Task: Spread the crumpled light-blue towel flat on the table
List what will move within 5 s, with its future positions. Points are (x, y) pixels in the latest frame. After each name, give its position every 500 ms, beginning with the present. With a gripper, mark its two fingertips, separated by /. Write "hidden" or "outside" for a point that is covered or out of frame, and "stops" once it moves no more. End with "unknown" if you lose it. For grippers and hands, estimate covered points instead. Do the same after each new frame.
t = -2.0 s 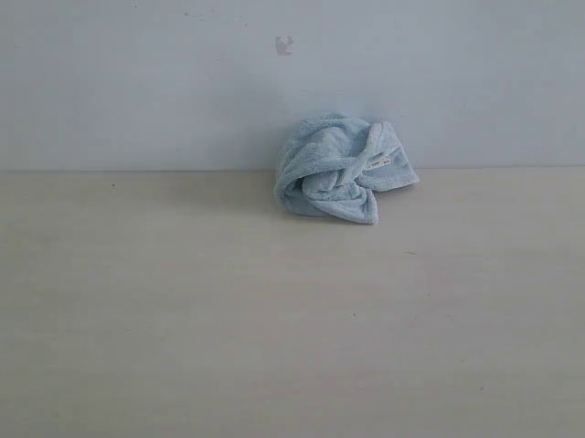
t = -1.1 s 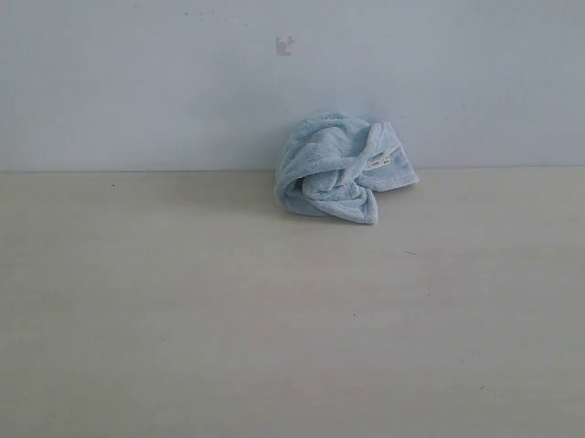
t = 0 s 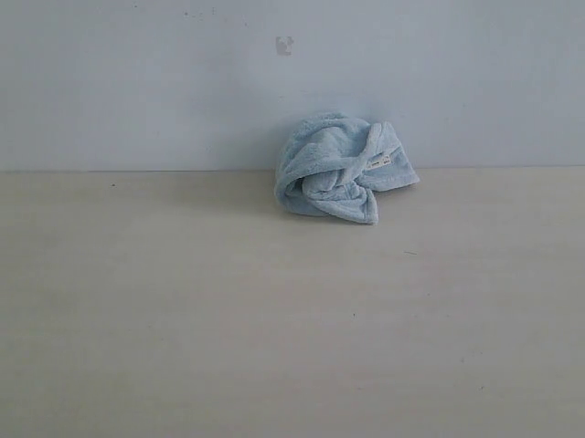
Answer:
robot's left gripper: outside outside outside outside outside (123, 223)/(130, 222) (178, 209)/(205, 200) (188, 207)/(212, 200) (190, 206)/(213, 200) (191, 212)/(215, 209) (216, 221)/(255, 238)
robot's right gripper: outside (485, 177)/(557, 163) (539, 213)/(579, 208) (532, 202)/(572, 197) (511, 183)/(548, 179) (503, 158)/(540, 152) (456, 133)/(486, 137) (373, 121)/(416, 131) (364, 139)/(391, 149) (375, 132)/(376, 133) (372, 120)/(373, 120)

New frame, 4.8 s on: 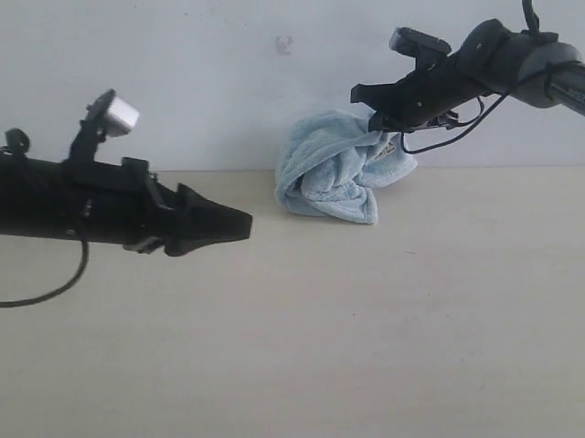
light-blue towel: (341, 167) (341, 166) (340, 166) (340, 165) (340, 164) (341, 162) (341, 162) (341, 162) (338, 164) (377, 170) (461, 196)
robot's left gripper: (224, 220)/(255, 230) (226, 192)/(264, 209) (260, 198)/(289, 221) (273, 180)/(300, 202) (286, 190)/(303, 205) (265, 219)/(280, 233) (268, 190)/(283, 201) (283, 182)/(298, 195) (260, 182)/(262, 183) (160, 98)/(162, 99) (155, 158)/(159, 160)
robot's right gripper: (371, 126)/(373, 126) (372, 116)/(373, 117) (368, 114)/(369, 114) (368, 109)/(369, 110) (361, 109)/(362, 109) (363, 102)/(364, 102) (363, 103)/(364, 104) (363, 103)/(364, 104) (365, 103)/(366, 103) (446, 28)/(447, 28) (518, 74)/(520, 74)

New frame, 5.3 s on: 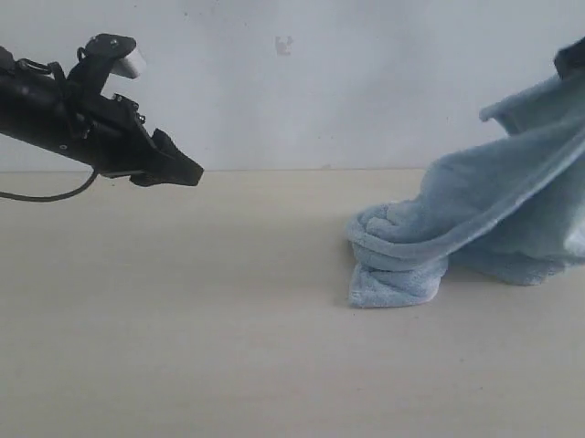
light-blue towel: (480, 212) (480, 260) (482, 263) (484, 267) (484, 268) (438, 257) (420, 255) stops
robot's left gripper: (180, 168)/(202, 179) (193, 177)/(221, 188) (194, 177)/(222, 189) (198, 178)/(225, 188) (198, 177)/(225, 187) (197, 177)/(223, 190) (197, 198)/(219, 219) (240, 200)/(269, 238) (250, 211)/(282, 249) (252, 186)/(287, 223) (265, 207)/(268, 210)
robot's right gripper: outside outside (454, 165)/(483, 149) (367, 220)/(395, 202) (369, 246)/(389, 231) (341, 187)/(342, 187) (338, 148)/(339, 148) (334, 153)/(335, 153) stops

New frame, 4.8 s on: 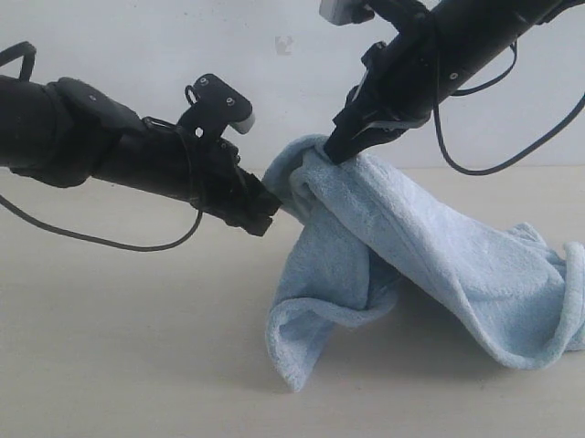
light-blue towel: (418, 255) (415, 259) (402, 280) (395, 293) (395, 293) (396, 293) (379, 273) (279, 333) (289, 368) (294, 373) (300, 313)
robot's left gripper: (255, 188)/(278, 209) (252, 198)/(254, 201) (161, 206)/(163, 209) (162, 213)/(164, 215) (163, 213)/(165, 215) (172, 210)/(174, 212) (152, 177)/(155, 178) outside outside outside (18, 172)/(30, 175)
robot's right gripper: (330, 154)/(331, 153) (327, 162)/(336, 158) (397, 132)/(432, 119) (573, 220)/outside (551, 246)/outside (573, 265)/(576, 266) outside outside outside outside (553, 143)/(555, 143)

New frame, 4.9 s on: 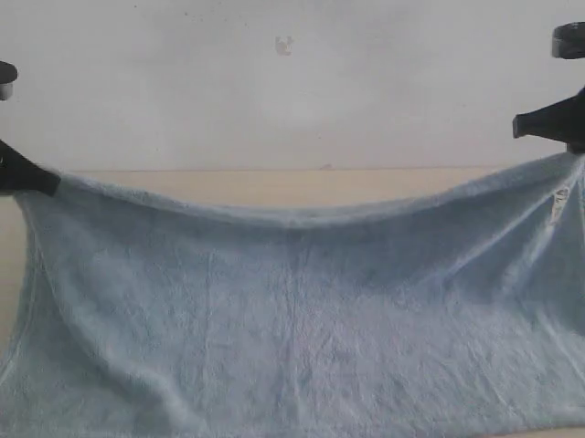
light-blue towel: (300, 315) (303, 305) (303, 303) (303, 303) (303, 303) (303, 303) (303, 303) (303, 303) (305, 304) (309, 307) (316, 317)
robot's left gripper: (13, 187)/(17, 188) (22, 121)/(76, 130) outside/(28, 172) (58, 236)/(61, 236) (66, 327)/(69, 327) (61, 307)/(65, 307) (63, 306)/(67, 305) (64, 306)/(67, 305) (65, 305)/(68, 304) (65, 304)/(69, 304) (68, 313)/(71, 313)
robot's right gripper: (574, 148)/(576, 148) (493, 116)/(546, 112) (558, 159)/(558, 159) (569, 242)/(569, 242) (564, 264)/(564, 264) (557, 252)/(557, 252) (544, 283)/(544, 283) (583, 306)/(583, 306) (576, 325)/(576, 325) outside outside

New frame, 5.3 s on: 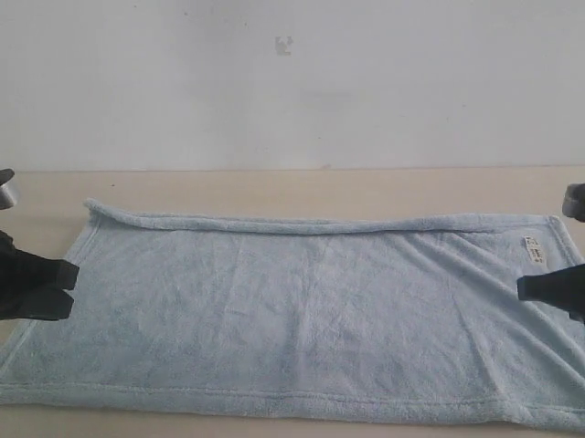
light-blue towel: (317, 319) (317, 319) (312, 325) (307, 330) (302, 336) (283, 347) stops
robot's left gripper: (67, 310)/(70, 310) (84, 339)/(87, 339) (69, 352)/(73, 352) (36, 371)/(40, 371) outside outside (5, 294)/(9, 294) (9, 284)/(13, 285) (10, 284)/(13, 284) (10, 284)/(14, 284) (13, 281)/(17, 281)
robot's right gripper: (573, 310)/(574, 310) (572, 290)/(572, 290) (550, 286)/(550, 286) (549, 285)/(549, 285) (551, 274)/(551, 274) (513, 211)/(526, 211) (411, 230)/(411, 230) (381, 240)/(381, 240) (364, 149)/(365, 149) (444, 198)/(444, 198) (503, 222)/(503, 222)

